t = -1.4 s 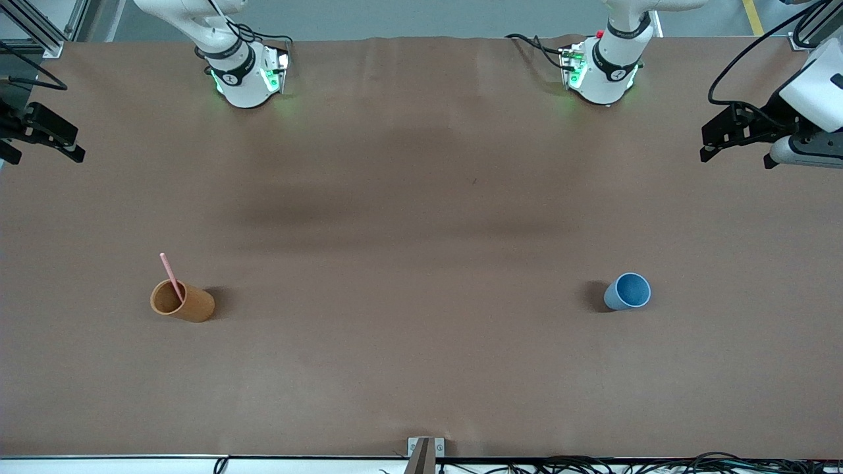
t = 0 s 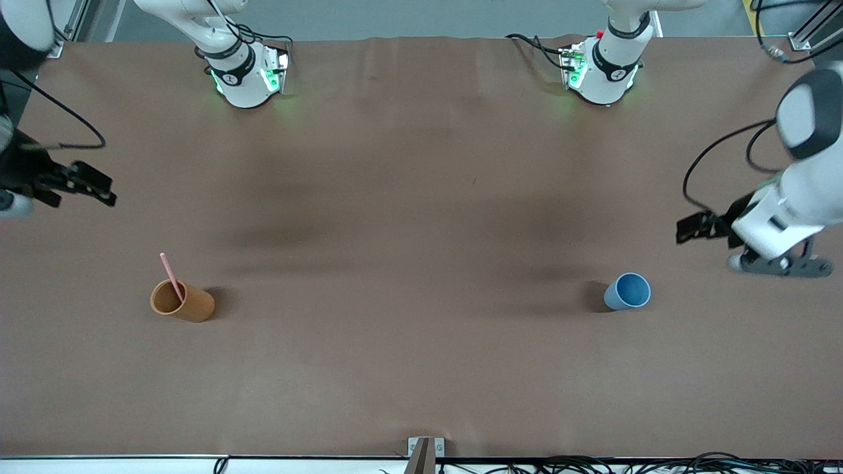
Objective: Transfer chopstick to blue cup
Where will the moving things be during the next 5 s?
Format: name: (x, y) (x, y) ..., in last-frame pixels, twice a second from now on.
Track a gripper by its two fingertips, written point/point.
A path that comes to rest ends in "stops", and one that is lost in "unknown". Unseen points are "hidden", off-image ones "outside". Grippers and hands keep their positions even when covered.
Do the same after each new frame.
pink chopstick: (174, 282) (174, 282) (174, 282) (174, 281) (170, 274) (157, 250) (144, 226) (248, 213) (346, 220) (421, 221) (437, 222)
blue cup: (627, 292) (627, 292) (627, 292) (621, 294) (596, 291) (525, 271) (453, 251) (447, 254) stops
robot's left gripper: (681, 238)/(729, 242) (643, 285)/(682, 287) (629, 293)/(657, 293) (639, 295)/(642, 295) (612, 292)/(614, 291) (508, 252)/(510, 251) (459, 243)/(461, 242) (458, 250)/(459, 250) (450, 255)/(466, 248) (493, 242)/(534, 229) (615, 225)/(665, 221)
robot's right gripper: (60, 202)/(111, 201) (116, 239)/(157, 238) (145, 257)/(176, 256) (154, 256)/(174, 256) (158, 258)/(162, 258) (111, 238)/(116, 238) (103, 188)/(108, 188) (231, 174)/(236, 175) (341, 183)/(345, 185) (425, 188)/(429, 190) (442, 190)/(446, 191)

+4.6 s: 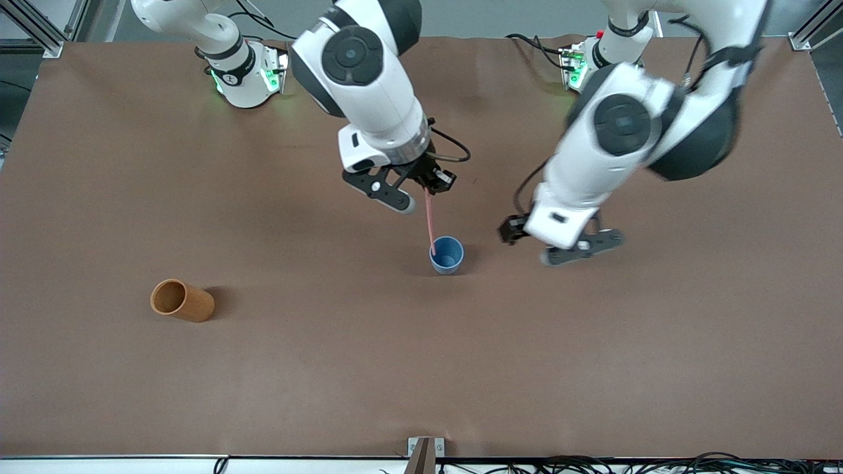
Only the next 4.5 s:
robot's left gripper: (512, 241)/(554, 228) (633, 219)/(684, 217) (711, 158)/(770, 165) (704, 159)/(762, 167) (701, 160)/(758, 167) (700, 160)/(757, 167) (700, 167)/(757, 173) stops
robot's right gripper: (431, 188)/(435, 190) (446, 189)/(449, 191) (443, 197)/(454, 201) (412, 203)/(449, 218) (214, 208)/(263, 221) (72, 180)/(125, 190) (30, 145)/(85, 151) (9, 153)/(68, 157) (15, 161)/(73, 163) (21, 161)/(81, 160)

